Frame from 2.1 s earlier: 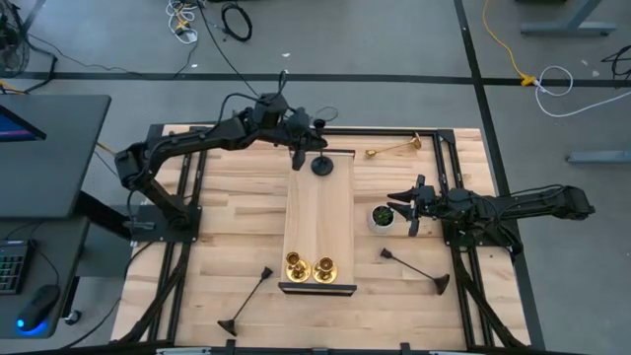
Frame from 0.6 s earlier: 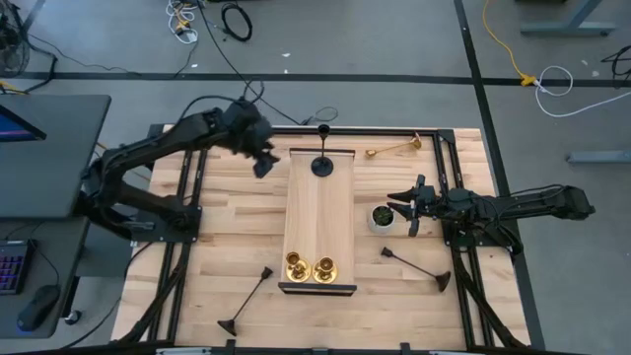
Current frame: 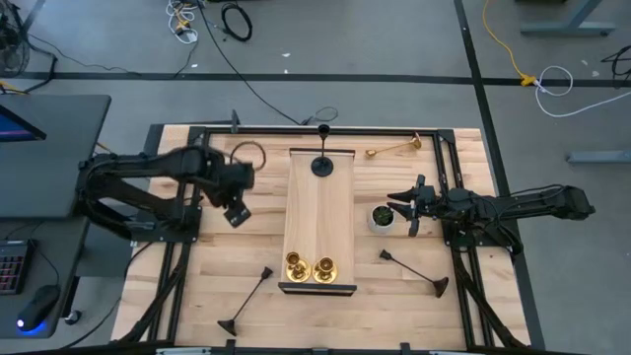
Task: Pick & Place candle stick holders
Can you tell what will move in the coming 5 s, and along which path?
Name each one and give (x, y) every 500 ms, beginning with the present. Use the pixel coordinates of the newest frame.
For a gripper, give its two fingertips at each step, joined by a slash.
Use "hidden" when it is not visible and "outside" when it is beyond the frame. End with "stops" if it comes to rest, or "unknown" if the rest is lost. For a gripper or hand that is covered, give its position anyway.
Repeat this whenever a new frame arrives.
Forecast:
black candlestick holder: (244, 304) (244, 304) (244, 304) (244, 304) (244, 304) (244, 304) (244, 304) (244, 295) (237, 253) (230, 211) (231, 179)
robot's left gripper: (232, 205)/(239, 215) (221, 238)/(229, 249) (229, 291)/(238, 302) (232, 302)/(243, 311) (236, 305)/(247, 314) (236, 304)/(247, 313) (241, 308)/(246, 312) (238, 302)/(238, 302) (227, 258)/(227, 258) (235, 207)/(235, 207) (232, 175)/(232, 175)

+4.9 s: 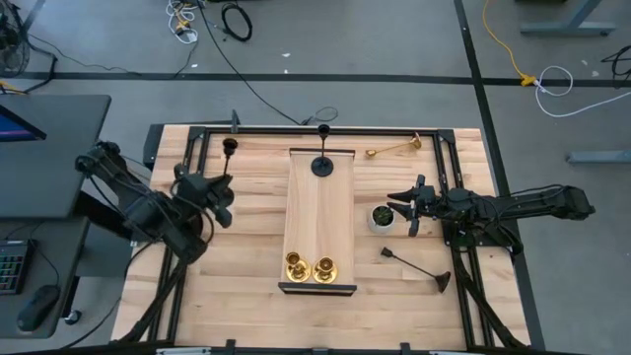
black candlestick holder: (225, 177) (258, 187) (285, 171) (291, 153) (294, 152) stops
robot's left gripper: (232, 177)/(232, 177) (257, 184)/(257, 184) (291, 172)/(291, 172) (300, 156)/(300, 156) (295, 159)/(295, 159) (302, 156)/(302, 156) (306, 157)/(306, 157) stops

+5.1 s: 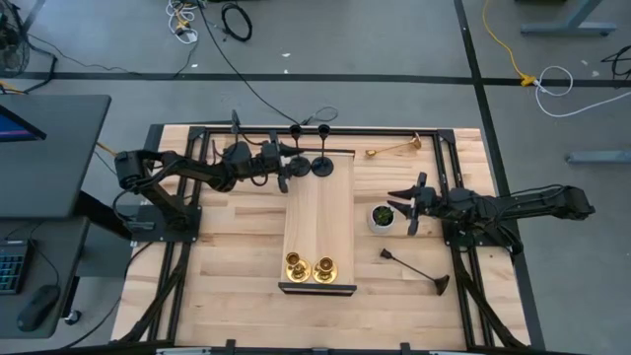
robot's left gripper: (306, 152)/(309, 162) (302, 147)/(304, 159) (285, 153)/(286, 166) (282, 179)/(279, 192) (283, 193)/(279, 207) stops
robot's right gripper: (386, 201)/(388, 194) (388, 192)/(391, 185) (400, 167)/(408, 155) (400, 138)/(407, 127) (397, 142)/(401, 132) (394, 151)/(397, 142) (398, 154)/(401, 145) (393, 152)/(396, 143) (395, 158)/(397, 149) (391, 154)/(392, 150) (393, 153)/(393, 153)

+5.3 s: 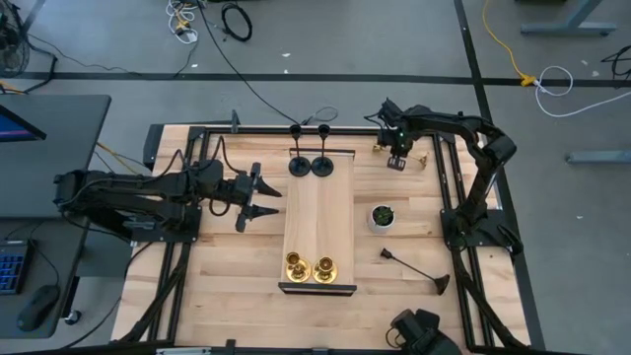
gold candlestick holder: (402, 155) (397, 146) (394, 136) (399, 151) (387, 194) (374, 236) (360, 261) (352, 266) (350, 269) stops
robot's right gripper: (397, 156)/(397, 156) (389, 147)/(389, 147) (388, 138)/(388, 138) (396, 148)/(396, 148) (390, 190)/(390, 190) (373, 235)/(373, 235) (360, 261)/(360, 261) (352, 265)/(352, 265) (350, 267)/(350, 267) (348, 271)/(348, 269) (349, 272)/(348, 268)

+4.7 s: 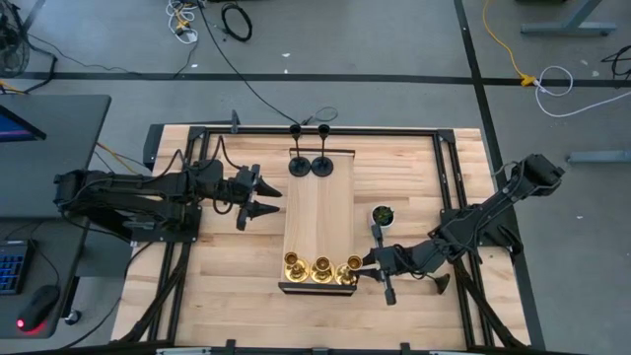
robot's right gripper: (348, 272)/(348, 269) (349, 274)/(348, 266) (359, 268)/(356, 252) (379, 262)/(377, 250) (403, 260)/(405, 251) (417, 261)/(420, 253) (416, 265)/(421, 257) (407, 265)/(411, 257) (408, 266)/(412, 258) (408, 266)/(411, 259) (411, 262)/(411, 261)

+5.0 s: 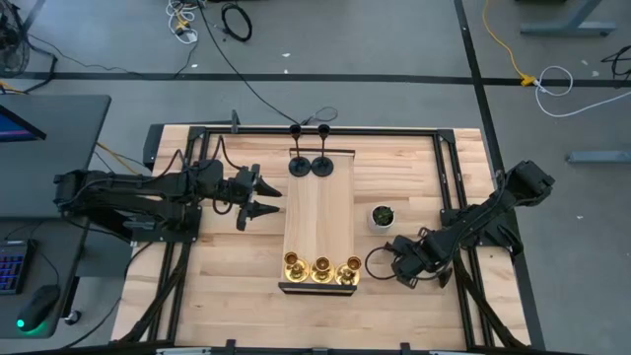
black candlestick holder: (421, 264) (424, 268) (419, 251) (408, 217) (394, 194) (368, 188) (360, 167) (353, 156) stops
robot's right gripper: (411, 262)/(412, 261) (414, 264)/(414, 264) (408, 247)/(408, 247) (392, 205)/(392, 205) (390, 185)/(390, 185) (359, 179)/(360, 179) (352, 161)/(352, 161) (345, 149)/(345, 148) stops

